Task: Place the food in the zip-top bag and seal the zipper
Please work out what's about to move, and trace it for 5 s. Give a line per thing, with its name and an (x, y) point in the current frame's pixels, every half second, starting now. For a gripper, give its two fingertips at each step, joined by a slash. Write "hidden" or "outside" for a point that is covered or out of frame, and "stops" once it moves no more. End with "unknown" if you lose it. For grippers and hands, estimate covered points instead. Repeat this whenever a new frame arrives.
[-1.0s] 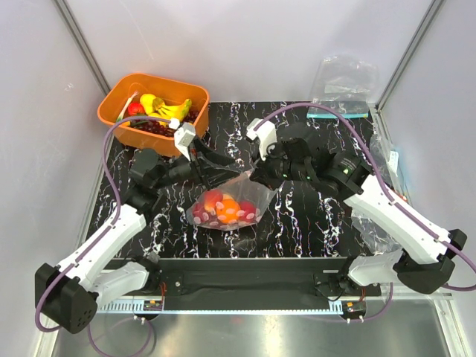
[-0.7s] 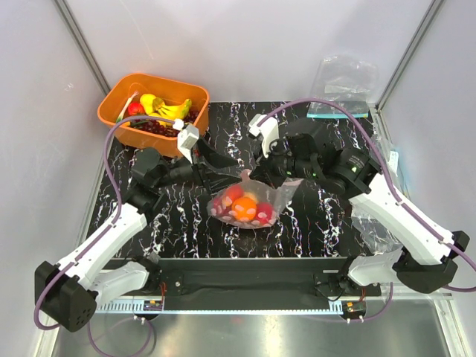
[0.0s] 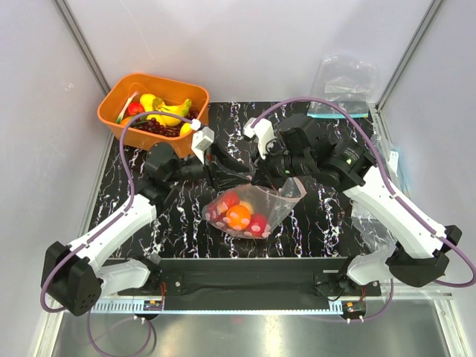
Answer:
clear zip-top bag with pink zipper holding fruit: (252, 208) (253, 208) (253, 208) (252, 207) (247, 202) (239, 194) (232, 188) (222, 179) (210, 167) (206, 168) (198, 160)
robot's left gripper: (250, 169)/(250, 179) (250, 169)/(251, 184) (251, 177)/(251, 181) (252, 180)/(252, 180) (245, 171)/(245, 171) (226, 159)/(226, 159) (216, 149)/(216, 149) (197, 144)/(197, 144) (200, 139)/(200, 139) (197, 139)/(197, 139) (168, 130)/(169, 130)
robot's right gripper: (253, 180)/(253, 180) (253, 179)/(253, 179) (254, 179)/(254, 179) (255, 178)/(255, 178) (257, 177)/(257, 177) (257, 178)/(257, 178) (258, 183)/(258, 183) (264, 191)/(264, 191) (254, 191)/(270, 175) (236, 167)/(252, 147) (240, 162)/(257, 144)

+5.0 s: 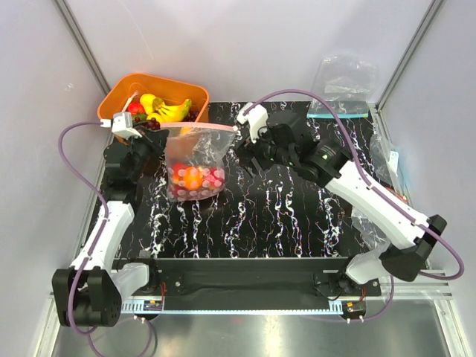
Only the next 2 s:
clear zip-top bag with pink zipper holding fruit: (197, 160) (199, 181) stops
robot's left gripper: (166, 130)/(167, 129) (135, 139)/(157, 130) (140, 159)/(163, 152) (121, 182)/(148, 175) (120, 183)/(148, 176)
robot's right gripper: (241, 162)/(258, 144) (257, 165)/(281, 152) (280, 181)/(305, 172) (297, 180)/(323, 177) (298, 179)/(324, 177)

